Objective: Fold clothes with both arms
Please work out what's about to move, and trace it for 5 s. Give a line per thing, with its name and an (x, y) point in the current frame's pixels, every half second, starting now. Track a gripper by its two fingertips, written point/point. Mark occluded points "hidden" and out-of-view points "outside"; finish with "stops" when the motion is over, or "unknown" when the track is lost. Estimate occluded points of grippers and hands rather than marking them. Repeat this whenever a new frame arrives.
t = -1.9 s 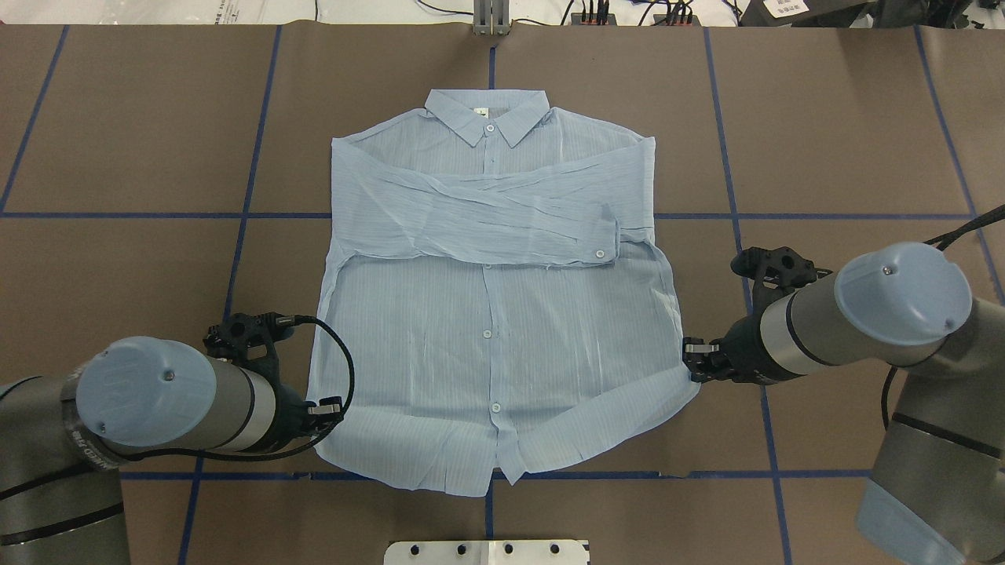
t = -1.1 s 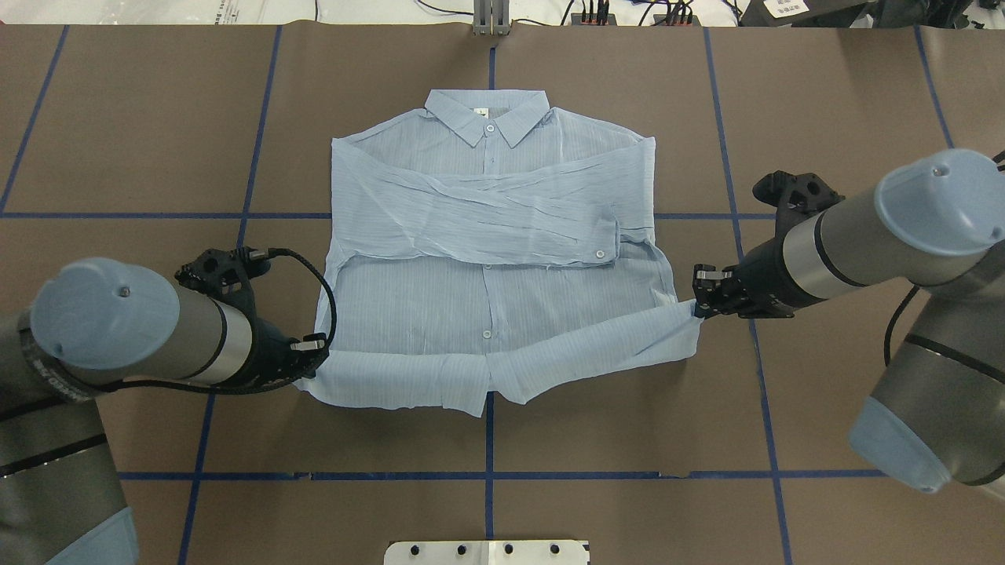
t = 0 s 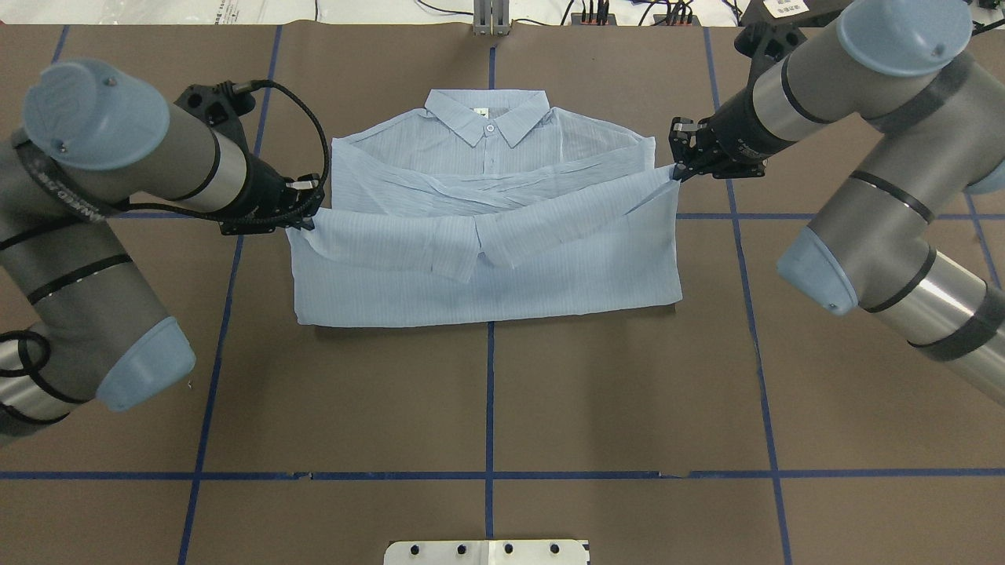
light blue shirt: (488, 223) (486, 203) (485, 198) (486, 198) (487, 198) (488, 198) (488, 198) (488, 198) (488, 198) (488, 198) (510, 212)
robot's left gripper: (307, 185)/(308, 185) (320, 131)/(320, 131) (326, 121)/(326, 121) (329, 122)/(330, 122) (316, 127)/(344, 115) (301, 128)/(353, 106) (301, 126)/(353, 103) (296, 129)/(348, 107) (293, 129)/(345, 107) (291, 129)/(343, 107) (283, 131)/(336, 108)
robot's right gripper: (673, 153)/(673, 153) (667, 126)/(667, 126) (662, 120)/(662, 120) (659, 124)/(659, 124) (646, 130)/(660, 134) (645, 164)/(692, 174) (647, 227)/(698, 234) (651, 245)/(676, 248) (650, 255)/(669, 257) (657, 261)/(659, 261) (695, 295)/(695, 295)

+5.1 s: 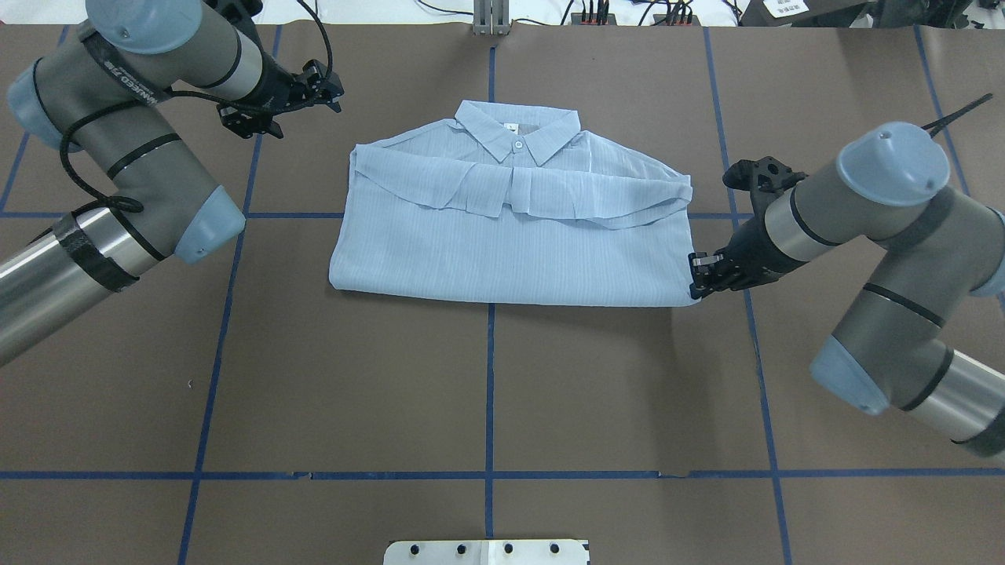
light blue shirt: (517, 217) (596, 304) (619, 383) (620, 385) (620, 385) (620, 385) (620, 385) (620, 385) (620, 385) (622, 382) (598, 364)
robot's left gripper: (282, 132)/(335, 109) (293, 146)/(346, 121) (305, 175)/(359, 151) (351, 242)/(405, 218) (392, 339)/(445, 310) (402, 359)/(448, 334) (411, 353)/(452, 331) (415, 351)/(449, 333) (420, 349)/(444, 336) (434, 334)/(434, 333) (418, 255)/(418, 255)
robot's right gripper: (708, 312)/(708, 312) (738, 445)/(739, 445) outside (664, 489)/(698, 476) (666, 369)/(720, 357) (669, 355)/(723, 345) (671, 354)/(724, 344) (671, 355)/(725, 345) (673, 354)/(727, 345) (675, 349)/(729, 340) (676, 340)/(730, 332)

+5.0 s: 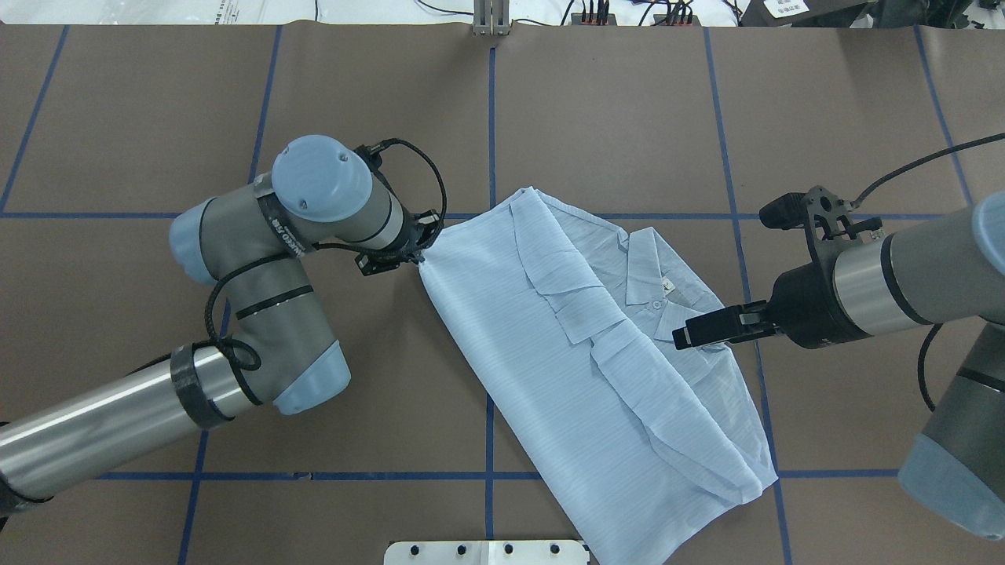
light blue shirt: (600, 366) (546, 322) (517, 280) (510, 273) stops
robot's left gripper: (418, 258)/(419, 257) (412, 163)/(412, 163) (414, 109)/(415, 109) (406, 100)/(421, 91) (372, 96)/(417, 69) (318, 130)/(368, 107) (271, 164)/(325, 144) (260, 183)/(314, 163) stops
robot's right gripper: (676, 340)/(730, 332) (680, 326)/(734, 319) (680, 320)/(735, 313) (677, 311)/(732, 305) (651, 299)/(706, 294) (588, 305)/(648, 296) (537, 342)/(594, 317) (515, 377)/(567, 347) (517, 386)/(568, 355) stops

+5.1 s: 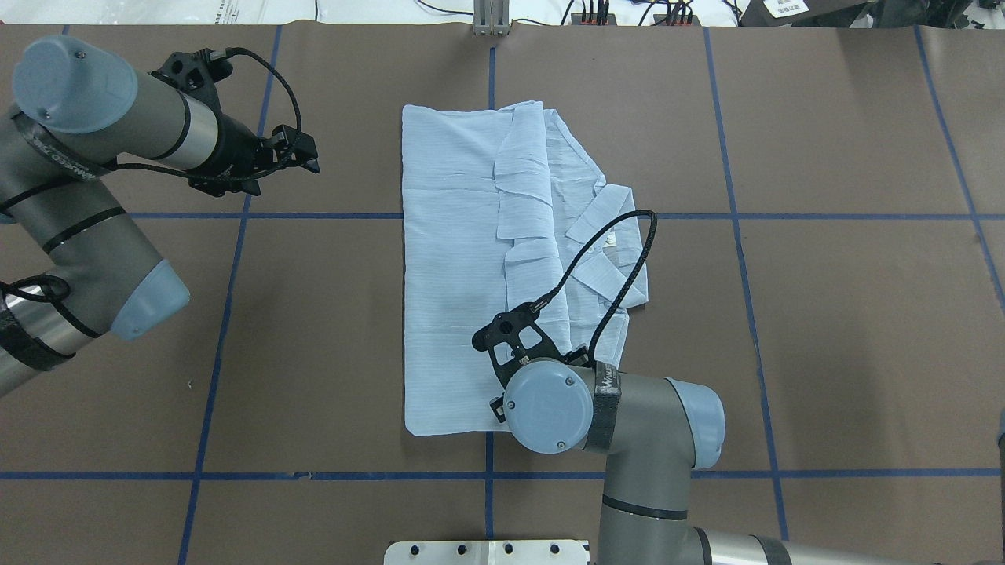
robot's left gripper: (262, 188)/(316, 168) (270, 195)/(324, 175) (278, 203)/(332, 183) (284, 206)/(337, 186) (283, 207)/(336, 187) (282, 208)/(335, 188) (283, 207)/(336, 187) (286, 205)/(340, 186) (304, 208)/(357, 187) (316, 209)/(370, 188) (316, 209)/(370, 188)
robot's right gripper: (517, 393)/(567, 362) (528, 384)/(577, 353) (553, 371)/(602, 339) (569, 371)/(619, 338) (541, 376)/(592, 342) (534, 400)/(583, 364) (537, 409)/(586, 373) (547, 402)/(595, 367) (603, 376)/(654, 345) (677, 378)/(732, 348) (608, 341)/(663, 312)

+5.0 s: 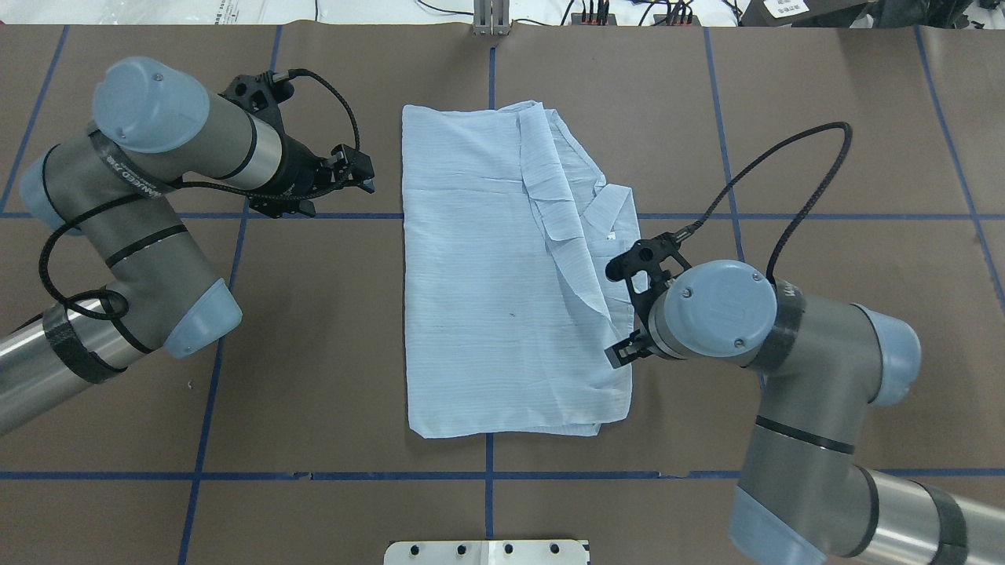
robot's left gripper: (316, 209)/(370, 188) (318, 207)/(371, 185) (320, 200)/(374, 179) (323, 196)/(378, 174) (327, 193)/(382, 172) (337, 188)/(392, 166) (342, 182)/(398, 160) (338, 181)/(393, 159) (363, 248)/(419, 223) (385, 361)/(442, 331) (393, 428)/(447, 402)
robot's right gripper: (610, 342)/(665, 313) (559, 322)/(611, 292) (560, 329)/(608, 300) (565, 334)/(612, 304) (581, 321)/(628, 290) (621, 293)/(667, 262) (670, 256)/(718, 226) (645, 239)/(694, 209) (635, 252)/(688, 226) (656, 278)/(711, 257) (655, 286)/(712, 271)

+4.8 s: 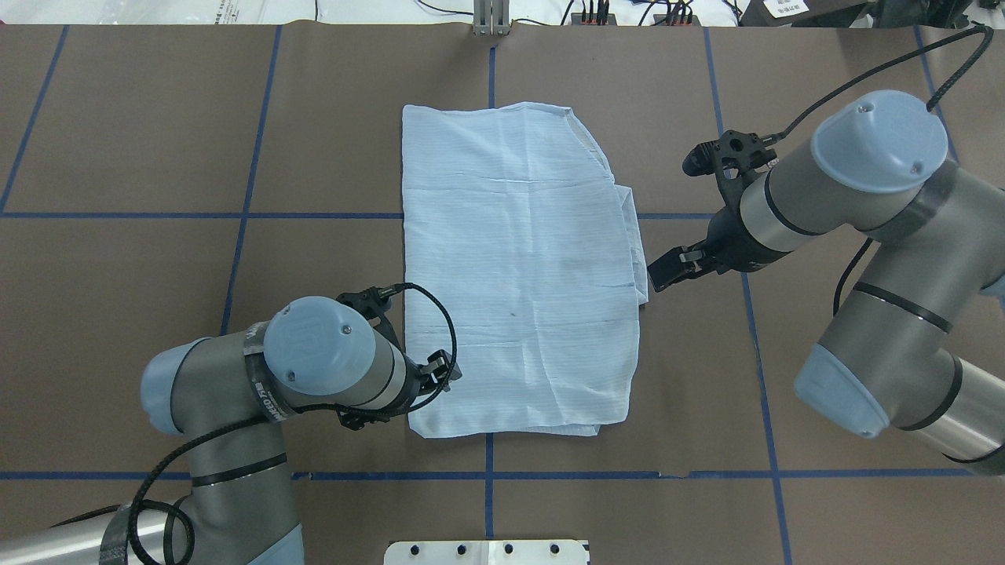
robot's left gripper: (388, 412)/(444, 385) (398, 441)/(446, 417) (401, 436)/(442, 416) (411, 433)/(440, 419) (411, 433)/(440, 419) (413, 432)/(436, 420) (427, 427)/(430, 425) (434, 419)/(435, 418) (433, 410)/(433, 410) stops
robot's right gripper: (656, 285)/(713, 268) (654, 289)/(711, 274) (654, 290)/(711, 274) (655, 290)/(712, 274) (655, 290)/(712, 274) (655, 290)/(712, 275) (654, 291)/(711, 276) (622, 314)/(684, 312) (570, 362)/(631, 384) (551, 400)/(608, 433) (549, 406)/(604, 439)

